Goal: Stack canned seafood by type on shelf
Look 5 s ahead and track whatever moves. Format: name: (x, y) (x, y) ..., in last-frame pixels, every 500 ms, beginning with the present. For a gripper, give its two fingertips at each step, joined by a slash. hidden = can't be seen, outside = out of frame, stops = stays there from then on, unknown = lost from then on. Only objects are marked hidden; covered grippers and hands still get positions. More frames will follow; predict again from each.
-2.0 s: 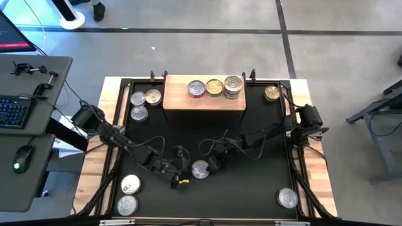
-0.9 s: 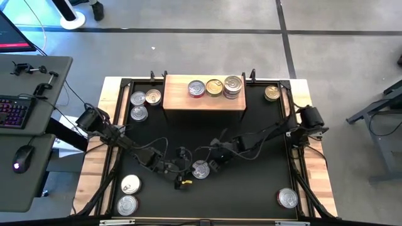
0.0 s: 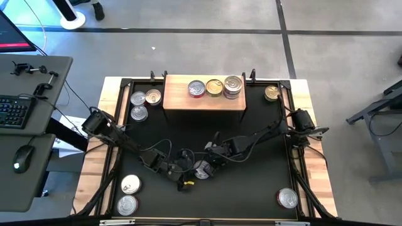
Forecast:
silver pull-tab can: (202, 169) (200, 170) (198, 171) (198, 172) hidden hidden hidden (204, 166) (207, 166) (193, 151) (180, 108)
left gripper: (195, 169)/(194, 171) (194, 169)/(193, 172) (192, 169)/(192, 172) (179, 161)/(178, 164) (174, 153)/(173, 155) (173, 152)/(173, 154) (173, 154)/(172, 156) (173, 156)/(172, 159) (171, 154)/(171, 156) (164, 139)/(164, 141) (162, 133)/(162, 135)
right gripper: (205, 171)/(203, 168) (204, 171)/(202, 168) (203, 171)/(201, 168) (207, 173)/(197, 161) (208, 176)/(195, 161) (207, 176)/(196, 160) (206, 175)/(198, 159) (204, 174)/(200, 158) (205, 175)/(204, 158) (193, 159)/(192, 143) (181, 116)/(180, 100)

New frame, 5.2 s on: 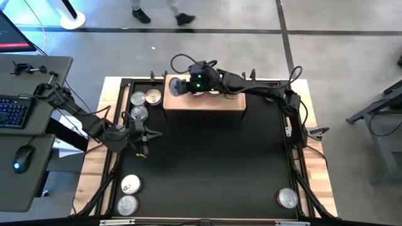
silver pull-tab can: (178, 87) (178, 87) (178, 88) (176, 91) (174, 92) stops
red-labeled can: (197, 89) (197, 89) (197, 89) hidden hidden hidden hidden hidden (192, 84) stops
right gripper: (179, 95)/(178, 79) (179, 95)/(178, 79) (179, 96)/(178, 80) (176, 98)/(177, 83) (174, 100)/(175, 84) (173, 100)/(174, 85) (173, 98)/(174, 85) (174, 92)/(175, 81) (180, 89)/(178, 82) (185, 87)/(183, 81) (185, 89)/(183, 84)

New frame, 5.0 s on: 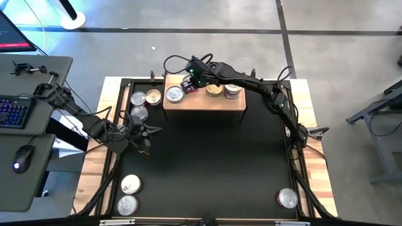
red-labeled can: (190, 84) (192, 86) (194, 88) (196, 88) (197, 88) (198, 89) (198, 89) (197, 89) hidden hidden hidden
right gripper: (185, 89)/(183, 84) (187, 94)/(185, 89) (189, 98)/(187, 94) (190, 97)/(188, 94) (191, 97)/(189, 93) (192, 97)/(189, 93) (192, 97)/(189, 93) (191, 97)/(189, 93) (184, 99)/(182, 95) (175, 102)/(173, 98) (173, 100)/(171, 96)

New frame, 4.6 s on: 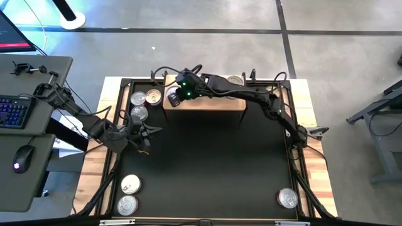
silver pull-tab can: (175, 94) (176, 91) (177, 88) stops
red-labeled can: (287, 198) (287, 198) (287, 198) (287, 198) (287, 198) (287, 198) (287, 198) (287, 198) (288, 198) (266, 193) (226, 166)
left gripper: (162, 128)/(162, 130) (165, 132)/(165, 134) (167, 135)/(167, 137) (167, 134)/(167, 136) (167, 134)/(167, 136) (168, 136)/(167, 138) (168, 139)/(168, 141) (173, 141)/(172, 143) (183, 145)/(183, 147) (191, 157)/(190, 159) (186, 162)/(186, 164)
right gripper: (173, 102)/(171, 99) (173, 99)/(171, 95) (174, 96)/(172, 92) (175, 95)/(173, 91) (180, 101)/(177, 97) (199, 130)/(194, 122) (218, 158)/(212, 146) (243, 183)/(235, 169) (276, 202)/(270, 189) (262, 199)/(262, 184) (225, 175)/(222, 159)

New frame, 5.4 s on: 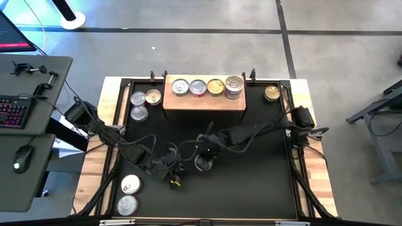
red-labeled can: (203, 161) (203, 161) (203, 161) (202, 161) (201, 161) (199, 161) (198, 161) (198, 161) (198, 161) (198, 160) (195, 156)
left gripper: (185, 167)/(185, 169) (189, 165)/(188, 167) (193, 162)/(192, 165) (195, 161)/(194, 163) (195, 161)/(194, 163) (193, 161)/(192, 164) (186, 162)/(185, 165) (171, 161)/(170, 163) (160, 157)/(160, 160) (156, 153)/(155, 156) (155, 154)/(155, 156)
right gripper: (203, 169)/(201, 154) (205, 168)/(202, 156) (206, 166)/(203, 157) (207, 164)/(205, 158) (205, 161)/(202, 156) (205, 158)/(203, 153) (204, 155)/(200, 148) (203, 162)/(197, 152) (203, 163)/(193, 156) (203, 162)/(193, 158) (200, 158)/(191, 154)

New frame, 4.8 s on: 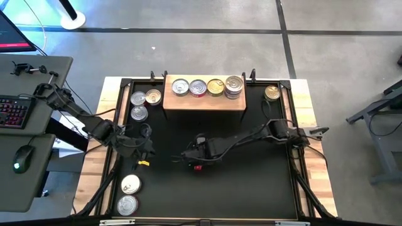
red-labeled can: (198, 160) (192, 150) (191, 90) (213, 90) (197, 81) (195, 79) (196, 81) (197, 81) (196, 83) stops
left gripper: (155, 152)/(155, 154) (155, 156)/(155, 159) (158, 158)/(157, 160) (160, 160)/(160, 162) (162, 158)/(162, 160) stops
right gripper: (203, 161)/(193, 159) (195, 154)/(188, 146) (191, 97)/(190, 82) (213, 98)/(213, 82) (196, 88)/(200, 73) (193, 87)/(197, 72) (194, 88)/(199, 73) (195, 89)/(199, 74) (194, 91)/(198, 76) stops

